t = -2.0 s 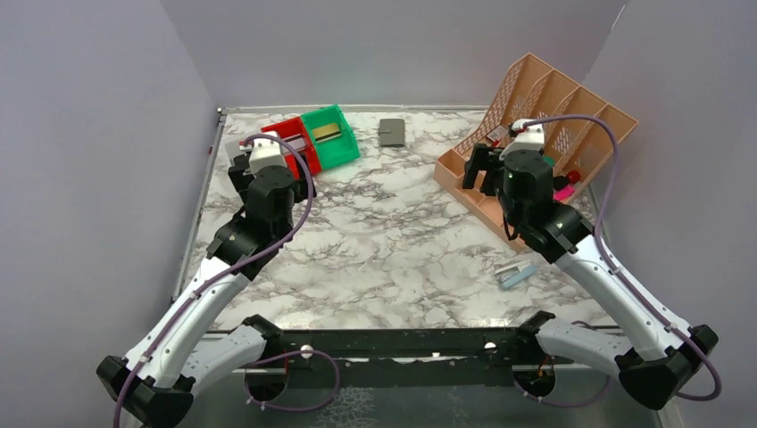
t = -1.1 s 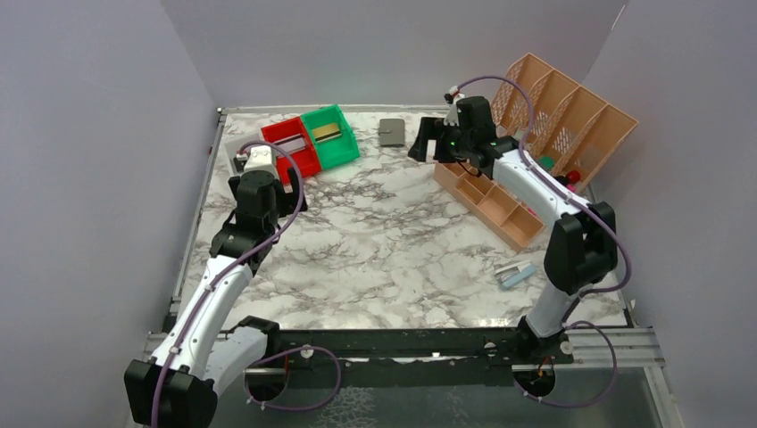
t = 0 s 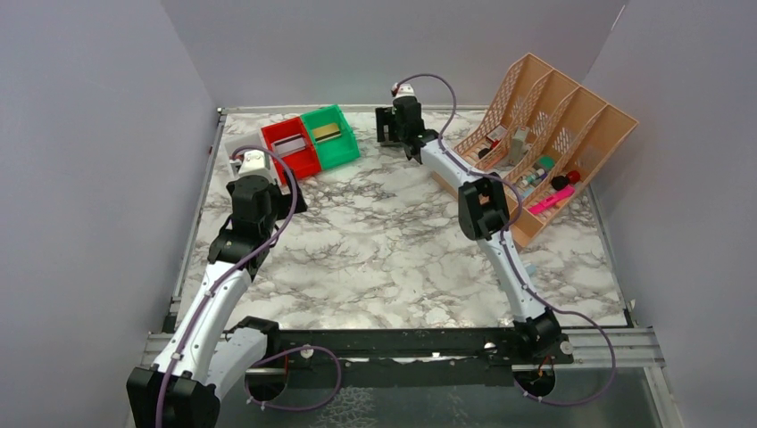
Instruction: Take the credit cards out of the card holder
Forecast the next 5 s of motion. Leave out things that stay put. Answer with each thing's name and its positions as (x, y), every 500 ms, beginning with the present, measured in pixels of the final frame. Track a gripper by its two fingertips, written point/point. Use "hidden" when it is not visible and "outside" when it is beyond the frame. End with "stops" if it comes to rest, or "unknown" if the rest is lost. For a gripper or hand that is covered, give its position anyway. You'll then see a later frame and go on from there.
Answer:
grey card holder: (392, 132) (395, 140) (399, 196) (400, 232) (400, 232) (400, 232) (400, 232) (400, 232) (400, 232) (400, 234) (403, 241)
white bin: (251, 160) (251, 160) (251, 160) (251, 160) (251, 160) (251, 160) (251, 160) (257, 160) (277, 167) (297, 180) (302, 186)
red bin: (291, 149) (291, 149) (291, 149) (291, 149) (291, 149) (291, 149) (291, 149) (298, 151) (320, 163) (340, 178) (344, 182)
green bin: (330, 137) (330, 137) (330, 137) (330, 137) (330, 137) (330, 137) (330, 137) (340, 142) (363, 158) (384, 176) (388, 178)
robot's left gripper: (264, 197)/(299, 189) (265, 198)/(300, 190) (265, 198)/(300, 191) (264, 199)/(299, 193) (288, 178)/(318, 168) (303, 157)/(328, 147) (310, 154)/(330, 148) (318, 158)/(336, 153) (344, 178)/(363, 175) (362, 193)/(382, 189) (365, 196)/(385, 191)
robot's right gripper: (378, 129)/(403, 126) (386, 139)/(402, 138) (392, 200)/(409, 197) (402, 228)/(424, 221) (403, 233)/(424, 227) (413, 239)/(436, 232) (424, 247)/(449, 240) (427, 244)/(451, 237) (429, 246)/(454, 240) (410, 242)/(430, 243) (413, 246)/(415, 247)

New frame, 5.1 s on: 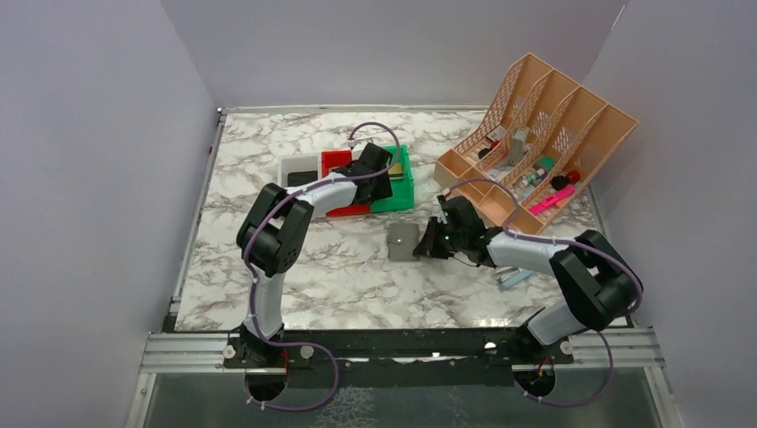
grey card holder: (403, 242) (419, 275) (425, 287) (426, 288) (422, 287) stops
white bin: (303, 187) (323, 207) (338, 231) stops
red bin: (345, 183) (368, 199) (384, 223) (386, 231) (386, 231) (387, 232) (386, 228) (384, 224) (383, 220) stops
green bin: (389, 179) (413, 192) (432, 216) (434, 225) (433, 225) (433, 226) (431, 218) (428, 211) (426, 203) stops
robot's left gripper: (367, 197)/(387, 193) (390, 213)/(411, 209) (408, 240)/(428, 238) (400, 246)/(428, 246) (393, 234)/(422, 236) (396, 217)/(419, 219) (390, 198)/(412, 200) (388, 188)/(411, 193) (382, 186)/(410, 192) (324, 218)/(359, 215) (301, 230)/(334, 221)
robot's right gripper: (415, 254)/(417, 254) (432, 288)/(434, 289) (439, 300)/(440, 300) (437, 297)/(447, 299) (430, 283)/(441, 285) (422, 274)/(431, 275) (411, 265)/(420, 266) (412, 266)/(421, 266) (424, 241)/(437, 241) (445, 192)/(463, 193) (434, 200)/(451, 200)

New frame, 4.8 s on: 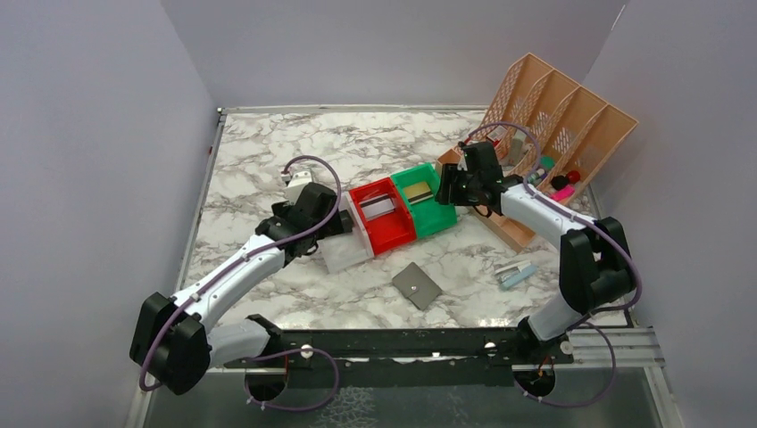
robot's left gripper: (300, 230)/(333, 221) (310, 232)/(342, 224) (315, 222)/(347, 216) (313, 215)/(345, 209) (315, 217)/(346, 210) (369, 272)/(393, 275) (396, 290)/(418, 298) (402, 288)/(409, 292) (385, 289)/(395, 294) (382, 288)/(391, 291) (389, 291)/(389, 291)
robot's right gripper: (437, 198)/(455, 199) (432, 207)/(448, 207) (436, 221)/(453, 221) (448, 231)/(469, 232) (432, 280)/(446, 280) (425, 293)/(432, 291) (425, 297)/(427, 296) (427, 298)/(428, 298) (429, 297)/(433, 298) (428, 289)/(437, 290) (425, 277)/(437, 277)

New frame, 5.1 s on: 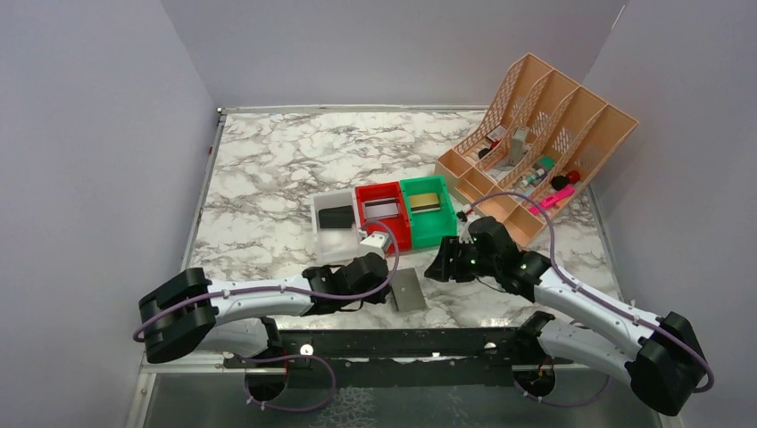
grey card holder: (407, 290) (404, 286) (407, 281) (395, 289) (392, 291) stops
robot's left gripper: (389, 289)/(389, 289) (391, 281)/(391, 281) (390, 281)/(390, 281) (361, 297)/(361, 297) (358, 297)/(358, 297) (358, 297)/(358, 297) (357, 298)/(357, 298) (356, 299)/(356, 299) (351, 299)/(355, 299) stops
robot's right gripper: (426, 273)/(440, 273) (413, 273)/(427, 270) (418, 258)/(431, 256) (402, 267)/(413, 264) (398, 278)/(411, 275) (398, 289)/(409, 286) (392, 290)/(402, 286) (378, 297)/(387, 293) (364, 300)/(374, 294) (370, 285)/(373, 283) (378, 294)/(379, 294)

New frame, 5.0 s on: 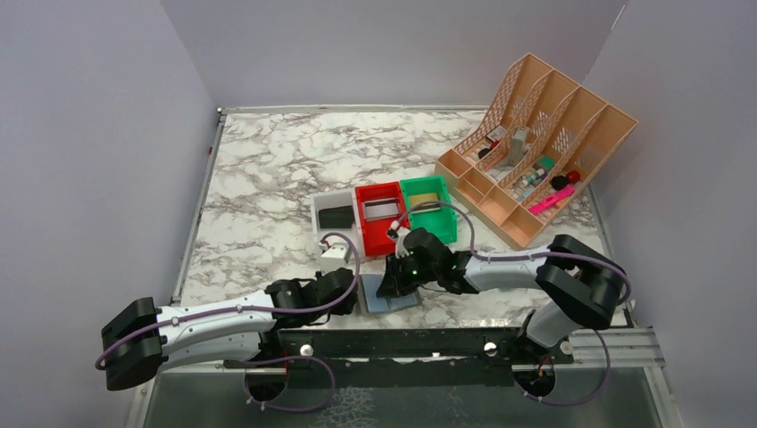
robot's left gripper: (348, 298)/(356, 299) (341, 282)/(366, 284) (362, 285)/(373, 287) (367, 292)/(375, 294) (366, 293)/(374, 295) (366, 293)/(373, 295) (366, 293)/(373, 295) (366, 293)/(373, 295) (366, 293)/(373, 295) (366, 292)/(373, 293) (349, 291)/(370, 294)
robot's right gripper: (378, 295)/(379, 294) (373, 298)/(375, 298) (381, 296)/(384, 296) (399, 280)/(410, 279) (405, 287)/(418, 285) (403, 288)/(415, 286) (399, 286)/(413, 283) (395, 290)/(408, 287) (380, 294)/(392, 291) (375, 290)/(387, 286) (380, 294)/(393, 290)

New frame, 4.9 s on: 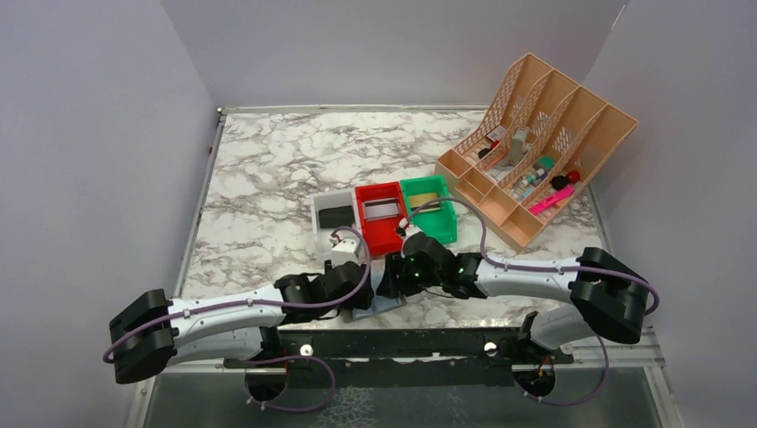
robot's left gripper: (353, 291)/(373, 294) (338, 295)/(358, 295) (340, 298)/(349, 298) (352, 295)/(359, 295) (352, 293)/(360, 294) (342, 287)/(357, 287) (337, 280)/(360, 280) (345, 286)/(367, 289) (346, 296)/(356, 298) (352, 296)/(358, 297) (354, 296)/(358, 296)
robot's right gripper: (378, 292)/(392, 288) (379, 295)/(393, 292) (372, 295)/(384, 292) (372, 295)/(382, 293) (374, 294)/(380, 292) (364, 294)/(373, 291) (379, 262)/(392, 260) (385, 287)/(393, 286) (375, 300)/(382, 299) stops

